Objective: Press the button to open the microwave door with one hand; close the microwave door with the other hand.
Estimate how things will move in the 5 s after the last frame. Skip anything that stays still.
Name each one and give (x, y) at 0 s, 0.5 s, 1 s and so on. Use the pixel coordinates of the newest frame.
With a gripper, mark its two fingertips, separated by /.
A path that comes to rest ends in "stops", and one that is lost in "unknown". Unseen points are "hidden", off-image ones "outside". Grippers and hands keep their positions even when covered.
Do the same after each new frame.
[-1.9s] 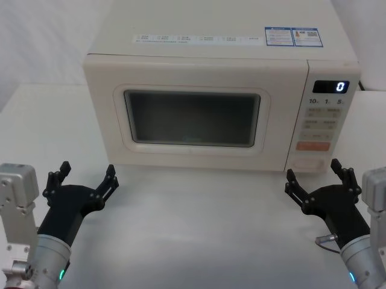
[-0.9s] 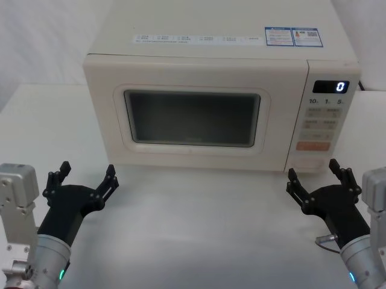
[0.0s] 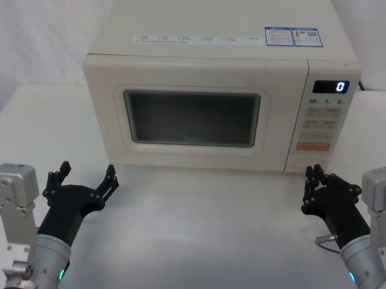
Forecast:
right gripper: (309, 167)/(317, 166) (311, 168)/(316, 167) (305, 173)/(309, 172) (298, 175)/(302, 174) (293, 175)/(298, 174) (299, 168)/(304, 167) (305, 162)/(309, 162) (309, 161)/(314, 161) (307, 160)/(312, 159) (303, 159)/(309, 158) (297, 159)/(303, 158)

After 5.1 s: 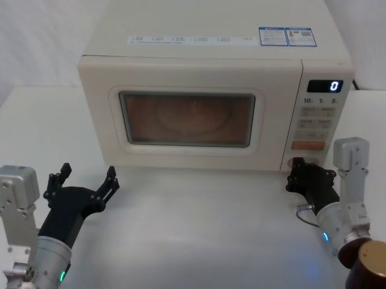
cream microwave door: (189, 114) (192, 114) (193, 116) (186, 127) (167, 145) (147, 162) (136, 172) stops
right gripper: (295, 159)/(301, 158) (293, 160)/(300, 158) (295, 160)/(301, 158) (298, 159)/(304, 158) (300, 159)/(306, 158) (303, 159)/(308, 158) (314, 155)/(319, 155) (340, 148)/(345, 148) (365, 140)/(370, 140) (375, 137)/(380, 137) (373, 137)/(380, 136)

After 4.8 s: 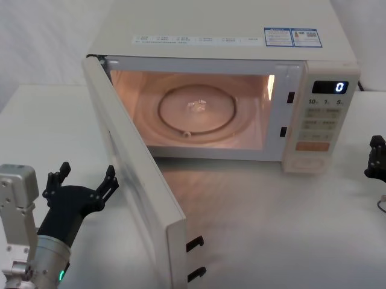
left gripper: (66, 164)/(111, 167) (66, 163)/(111, 166) (66, 161)/(111, 165) (66, 161)/(111, 165) (66, 163)/(111, 167) (71, 164)/(107, 166) (75, 164)/(101, 166) (76, 167)/(93, 168) (76, 169)/(86, 169) (81, 170)/(86, 171) (91, 169)/(96, 174)
right gripper: (374, 137)/(379, 137) (371, 136)/(381, 135) (361, 134)/(385, 131) (355, 136)/(385, 131) stops

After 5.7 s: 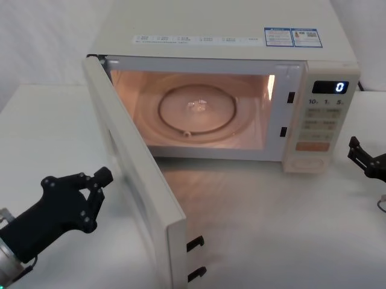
cream microwave door: (136, 172) (138, 172) (150, 170) (167, 164) (179, 155) (186, 146) (189, 138) (192, 129) (194, 123) (195, 120) (195, 118)
left gripper: (106, 169)/(111, 177) (118, 163)/(123, 174) (143, 160)/(149, 170) (174, 152)/(179, 162) (195, 141)/(200, 149) (214, 128)/(219, 135) (232, 114)/(236, 120) (249, 99)/(253, 105) (262, 90)/(266, 95) (270, 87)/(274, 93) (275, 83)/(279, 88)

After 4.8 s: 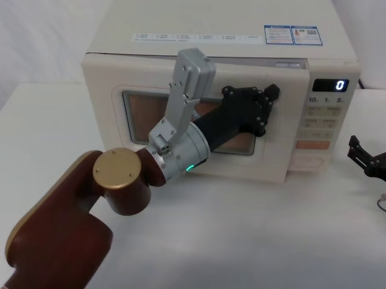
left gripper: (274, 85)/(278, 91) (276, 79)/(280, 84) (276, 77)/(280, 82) (281, 77)/(285, 82) (280, 79)/(284, 83) (252, 83)/(256, 87) (166, 88)/(172, 90) (97, 113)/(103, 115) (56, 135)/(62, 135) (55, 151)/(60, 152) (58, 164)/(63, 164)

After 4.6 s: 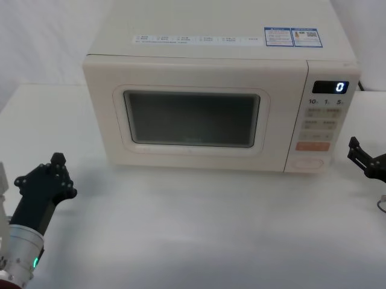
left gripper: (56, 154)/(62, 155) (59, 166)/(64, 166) (59, 165)/(66, 166) (51, 161)/(77, 163) (41, 161)/(85, 163) stops

